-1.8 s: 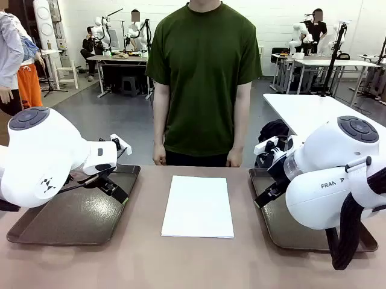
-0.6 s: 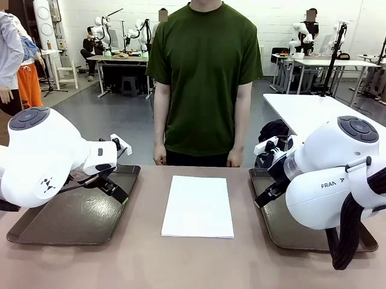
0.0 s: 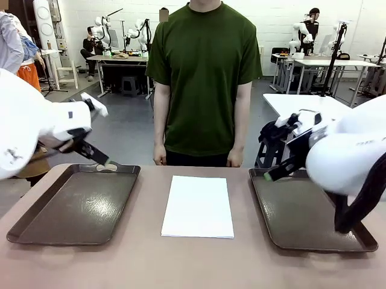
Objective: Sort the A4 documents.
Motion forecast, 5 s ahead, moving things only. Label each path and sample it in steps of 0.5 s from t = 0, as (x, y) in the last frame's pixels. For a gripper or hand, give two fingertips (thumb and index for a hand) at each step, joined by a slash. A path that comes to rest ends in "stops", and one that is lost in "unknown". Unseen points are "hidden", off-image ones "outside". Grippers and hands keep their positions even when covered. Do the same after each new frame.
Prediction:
white A4 sheet: (198, 206) (198, 206) (198, 206) (198, 206) (197, 205) (190, 197) (195, 148) (196, 132) (199, 129) (204, 128) (207, 127)
hand on the left: (164, 164)/(159, 166) (165, 164)/(159, 166) (164, 160)/(160, 162) (171, 165)/(161, 168) (182, 181)/(164, 182) (169, 173)/(162, 174) (170, 140)/(171, 145) (165, 138)/(156, 139) (124, 148)/(110, 157) (117, 151)/(101, 161) (119, 150)/(102, 160)
hand on the right: (228, 166)/(233, 167) (229, 166)/(234, 167) (229, 163)/(231, 166) (225, 163)/(228, 170) (217, 165)/(225, 179) (216, 161)/(226, 175) (214, 137)/(218, 143) (219, 129)/(213, 137) (222, 127)/(213, 136) (227, 129)/(220, 136) (230, 130)/(224, 136)
robot's left gripper: (107, 163)/(85, 150) (90, 137)/(68, 128) (71, 155)/(54, 148) (63, 161)/(48, 154) (62, 160)/(47, 153) (63, 159)/(48, 152) (63, 159)/(48, 152) (63, 159)/(48, 152) (63, 159)/(48, 152) (63, 159)/(48, 152) (67, 156)/(51, 152)
robot's right gripper: (287, 166)/(267, 177) (327, 148)/(312, 156) (340, 140)/(328, 149) (328, 145)/(318, 157) (326, 151)/(317, 164) stops

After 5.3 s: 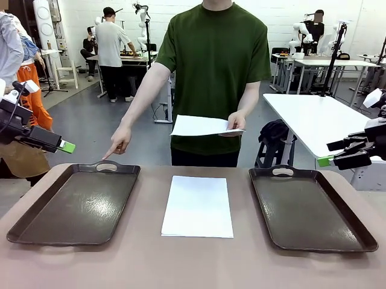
white A4 sheet: (205, 126) (203, 127) (200, 128) (200, 127) (204, 126) (201, 128) (199, 124) (196, 123) stops
hand on the left: (119, 149)/(103, 160) (117, 149)/(100, 158) (107, 144)/(90, 150) (115, 149)/(99, 160) (120, 146)/(103, 158) (122, 146)/(107, 158) stops
hand on the right: (229, 129)/(221, 135) (227, 129)/(226, 134) (223, 127)/(226, 131) (223, 130)/(222, 134) (227, 130)/(230, 132) (225, 130)/(230, 131) (223, 129)/(229, 130) (220, 128)/(227, 129) stops
robot's left gripper: (73, 150)/(58, 150) (72, 155)/(57, 154) (71, 156)/(56, 154) (70, 157)/(56, 155) (71, 157)/(56, 156) (98, 128)/(86, 139) (131, 116)/(120, 131) (155, 112)/(145, 129) (171, 111)/(164, 131) (180, 114)/(173, 136) (186, 113)/(182, 132)

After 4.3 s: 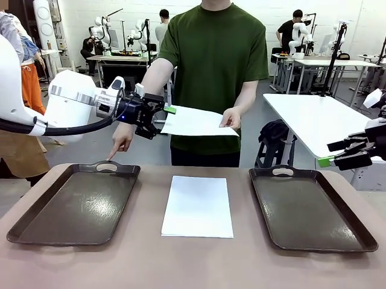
white A4 sheet: (198, 122) (197, 122) (196, 121) (195, 121) (194, 130) (188, 133) (183, 132) (157, 152) (130, 172) (114, 185) (102, 195)
hand on the right: (221, 126)/(227, 128) (220, 126)/(227, 128) (219, 125)/(226, 127) (218, 125)/(226, 126) (218, 126)/(226, 131) (222, 142)/(227, 145) (238, 166)/(242, 167) stops
robot's left gripper: (176, 114)/(169, 135) (186, 111)/(180, 133) (185, 116)/(182, 129) (183, 123)/(183, 123) (182, 123)/(182, 123) (182, 123)/(182, 123) (182, 123)/(182, 123) (172, 133)/(171, 133) (133, 157)/(132, 157) (107, 165)/(107, 165) (86, 178)/(86, 178)

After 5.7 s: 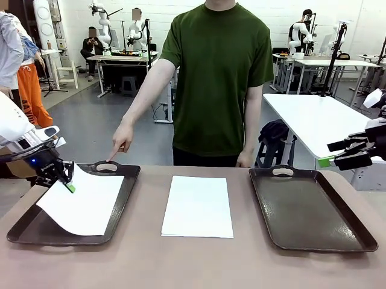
hand on the left: (122, 149)/(107, 161) (123, 148)/(108, 160) (123, 146)/(110, 157) (171, 154)/(166, 155) (174, 157)/(169, 159) stops
robot's left gripper: (73, 192)/(73, 192) (78, 190)/(78, 190) (80, 186)/(71, 190) (81, 182)/(59, 189) (80, 184)/(53, 192) (80, 184)/(54, 192) (80, 184)/(54, 192) (97, 131)/(72, 133) (117, 91)/(96, 89) (106, 111)/(91, 107) (113, 107)/(96, 107)

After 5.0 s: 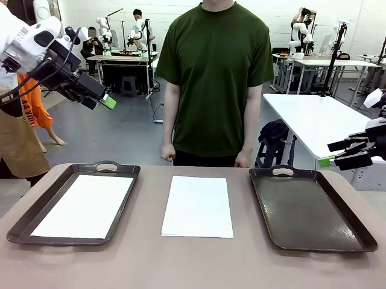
white A4 sheet: (198, 207) (198, 207) (198, 207) (198, 206) (198, 205) (193, 179) (185, 135) (188, 131) (187, 133) (182, 140) (179, 143)
hand on the left: (174, 158)/(171, 161) (178, 166)/(169, 169) (183, 174)/(168, 177) (185, 181)/(167, 182) (179, 181)/(168, 179) (174, 162)/(168, 164) (168, 133)/(168, 139) (172, 129)/(172, 136) (173, 131)/(169, 134) (166, 135)/(159, 135) (162, 135)/(154, 135)
hand on the right: (235, 166)/(240, 167) (226, 167)/(234, 172) (216, 168)/(228, 177) (209, 168)/(222, 181) (209, 168)/(222, 180) (210, 155)/(216, 165) (213, 133)/(204, 139) (217, 128)/(207, 136) (226, 133)/(219, 140) (263, 150)/(272, 157) (281, 159)/(298, 168)

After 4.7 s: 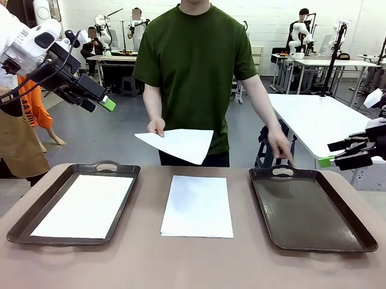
white A4 sheet: (180, 143) (178, 143) (179, 141) (182, 142) (183, 142) (185, 142) (188, 142) (189, 141) stops
hand on the left: (163, 136)/(155, 135) (161, 135)/(153, 134) (163, 133)/(155, 133) (168, 133)/(160, 133) (169, 133)/(160, 134) (170, 133)/(161, 133) (172, 132)/(163, 133) stops
hand on the right: (277, 157)/(293, 164) (283, 161)/(301, 170) (288, 166)/(307, 175) (290, 168)/(309, 178) (289, 168)/(308, 178) stops
robot's right gripper: (328, 150)/(319, 163) (328, 150)/(319, 163) (328, 150)/(319, 163) (328, 150)/(318, 163) (293, 176)/(283, 180) (251, 176)/(244, 161) (230, 171)/(224, 150) (219, 161)/(215, 139) (214, 155)/(212, 131) (209, 156)/(207, 136) (205, 146)/(205, 136)

